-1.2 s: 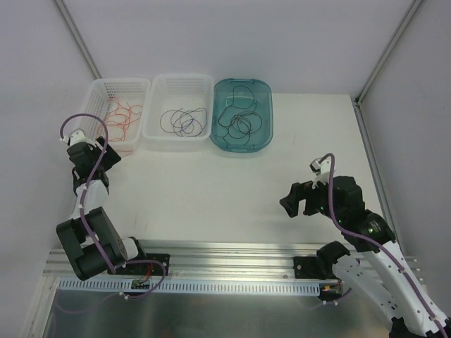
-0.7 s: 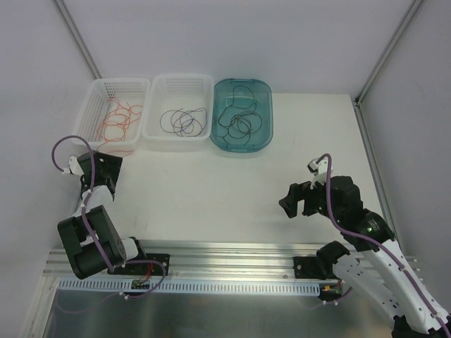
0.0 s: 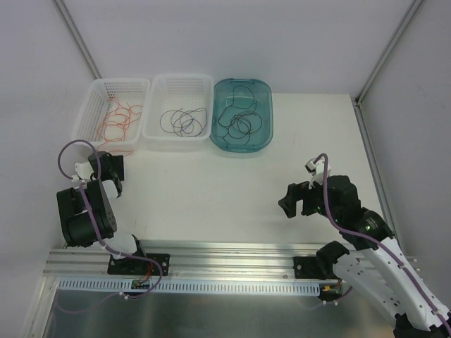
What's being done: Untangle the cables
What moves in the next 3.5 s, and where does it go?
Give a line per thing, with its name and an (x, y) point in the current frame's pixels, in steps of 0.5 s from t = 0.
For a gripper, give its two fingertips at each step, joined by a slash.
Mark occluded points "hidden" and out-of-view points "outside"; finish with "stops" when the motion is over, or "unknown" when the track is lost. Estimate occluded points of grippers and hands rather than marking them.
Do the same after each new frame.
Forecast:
robot's left gripper: (120, 166)/(120, 156) (120, 159)/(120, 158) (105, 148)/(105, 147) (79, 86)/(79, 85) (94, 85)/(95, 84) (99, 114)/(110, 95) (100, 137)/(120, 121) (107, 176)/(138, 173)
robot's right gripper: (280, 202)/(302, 194) (280, 202)/(302, 194) (280, 201)/(302, 193) (280, 202)/(302, 194) (280, 202)/(303, 195) (281, 202)/(304, 195) (301, 191)/(328, 186) (337, 190)/(368, 193)

